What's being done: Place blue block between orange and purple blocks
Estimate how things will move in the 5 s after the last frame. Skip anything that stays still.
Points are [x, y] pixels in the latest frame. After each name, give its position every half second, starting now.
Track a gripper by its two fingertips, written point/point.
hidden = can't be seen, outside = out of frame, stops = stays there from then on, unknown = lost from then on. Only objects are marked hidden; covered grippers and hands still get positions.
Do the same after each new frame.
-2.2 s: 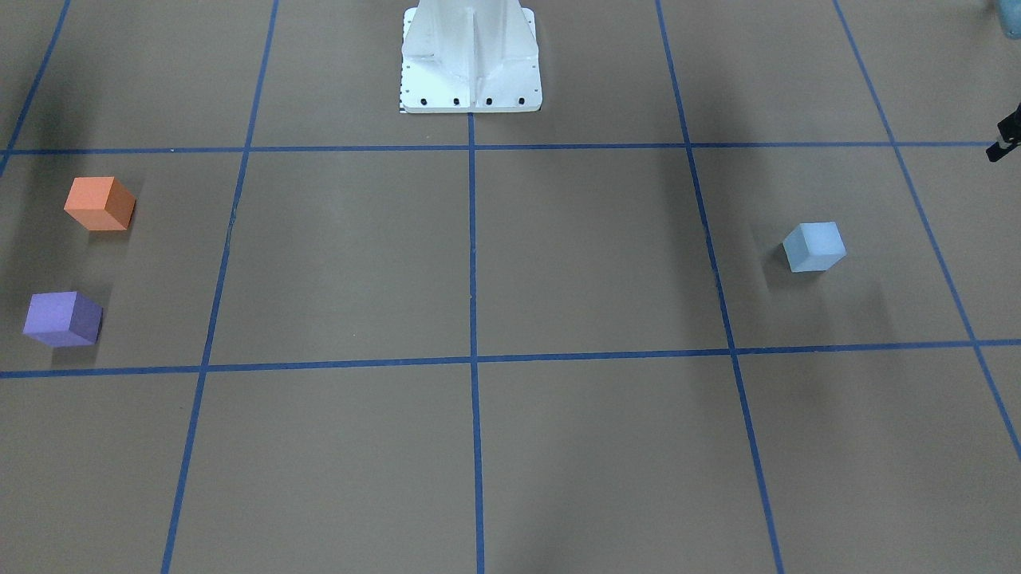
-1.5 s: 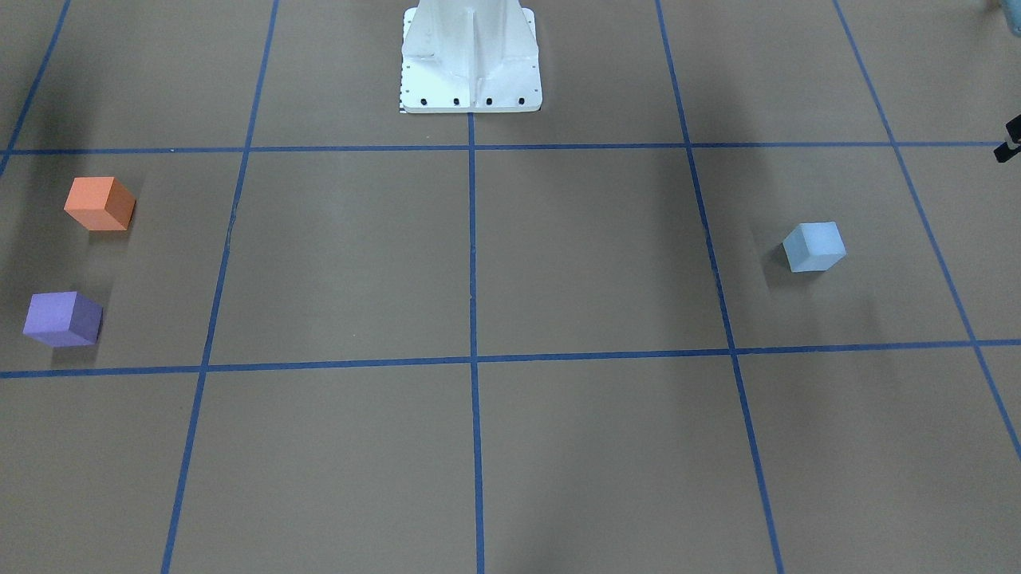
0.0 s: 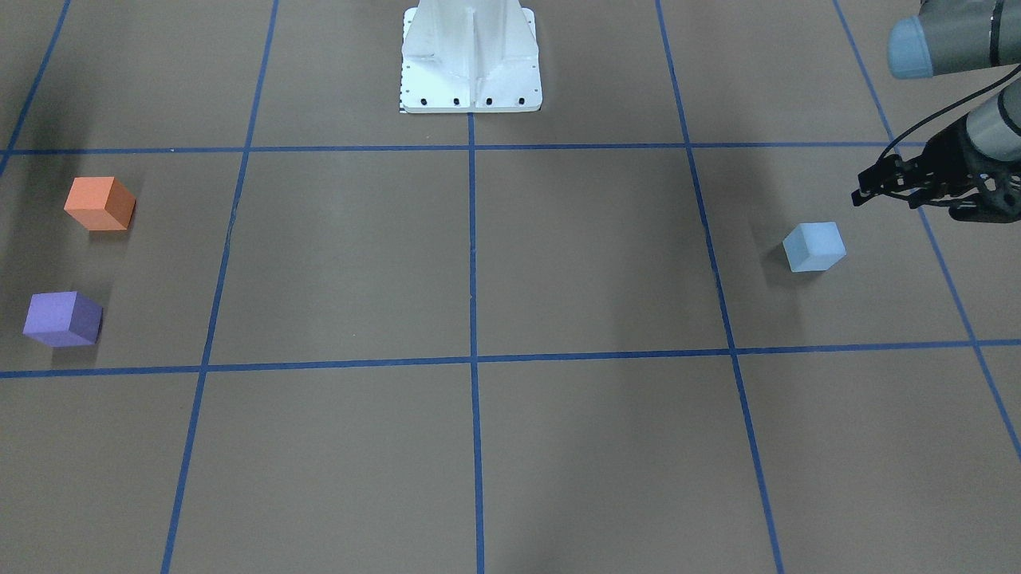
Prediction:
light blue block: [814, 247] [814, 247] [814, 247] [791, 249] [763, 250] [597, 232] [424, 214] [399, 232] [387, 241] stops
robot's left gripper: [908, 205]/[856, 201] [859, 223]/[808, 225] [842, 239]/[792, 242] [829, 249]/[781, 251] [784, 253]/[750, 249] [585, 227]/[550, 224] [441, 217]/[405, 217] [415, 239]/[379, 239] [404, 245]/[369, 245] [400, 231]/[341, 229] [470, 202]/[404, 201]
robot's right gripper: outside outside outside outside outside outside outside outside outside outside [125, 214]/[69, 232]

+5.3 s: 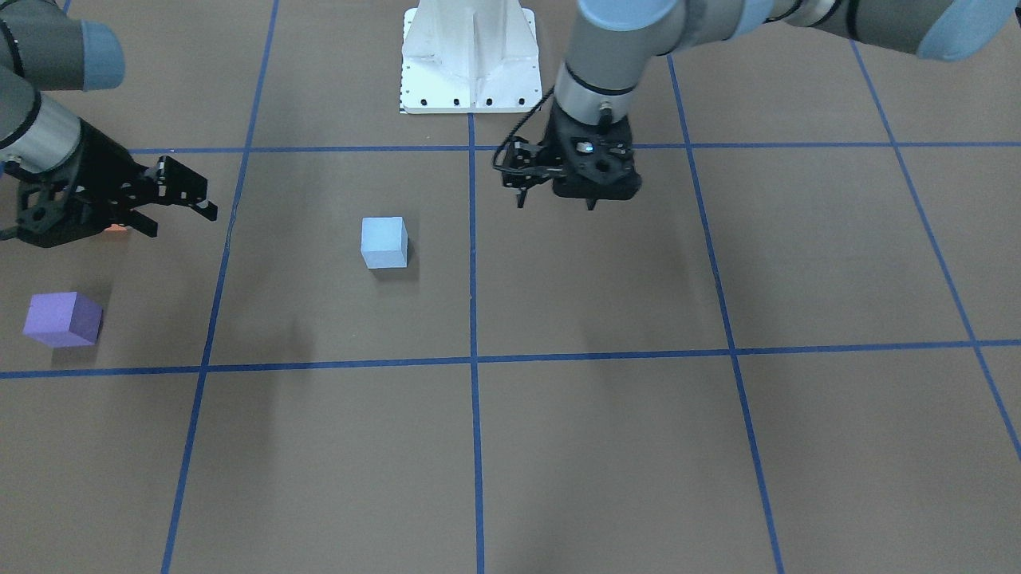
light blue block: [385, 242] [385, 242] [385, 242] [385, 242] [385, 242] [302, 237] [212, 232] [126, 228] [60, 229] [66, 245] [72, 258]
robot's left gripper: [586, 206]/[523, 203] [713, 204]/[651, 197] [720, 205]/[659, 198] [721, 208]/[659, 202] [719, 208]/[658, 202] [718, 208]/[657, 202] [727, 208]/[665, 202] [806, 198]/[743, 191] [900, 189]/[834, 179] [945, 182]/[877, 170] [947, 179]/[880, 168]
robot's right gripper: [214, 216]/[158, 230] [346, 211]/[290, 218] [402, 232]/[345, 236] [408, 237]/[352, 243] [405, 244]/[351, 252] [403, 250]/[367, 256] [326, 244]/[287, 250] [147, 228]/[104, 233] [86, 233]/[44, 235] [87, 253]/[47, 254] [96, 265]/[57, 266]

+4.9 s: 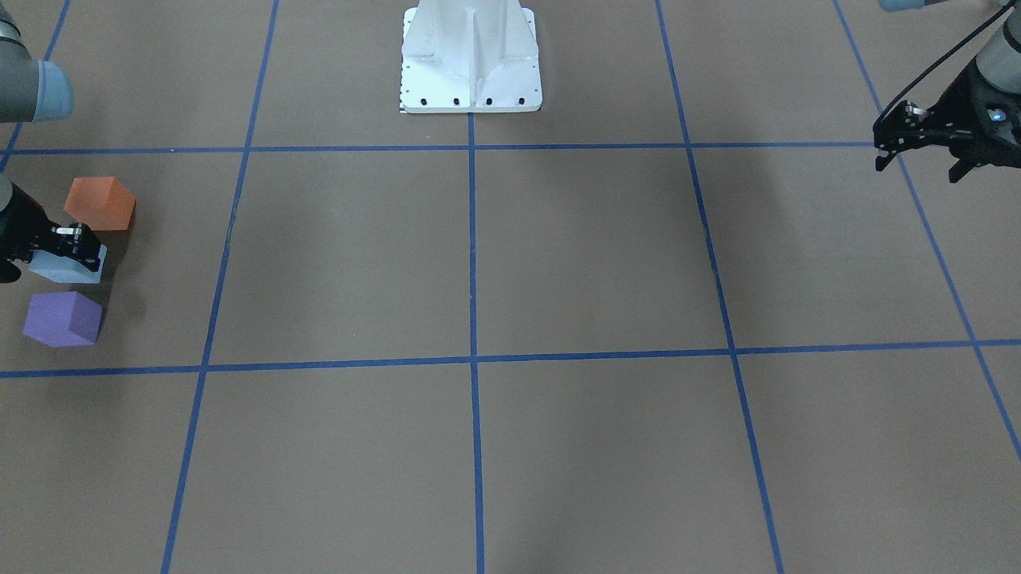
robot's left gripper: [947, 179]/[879, 168] [947, 179]/[880, 168] [947, 179]/[880, 167] [948, 178]/[880, 167] [958, 177]/[889, 165] [1008, 174]/[937, 161] outside/[1005, 164] outside outside outside outside
robot's right gripper: [93, 264]/[53, 265] [104, 264]/[65, 265] [110, 264]/[71, 266] [117, 262]/[61, 264] [94, 245]/[32, 249] outside outside outside outside outside outside

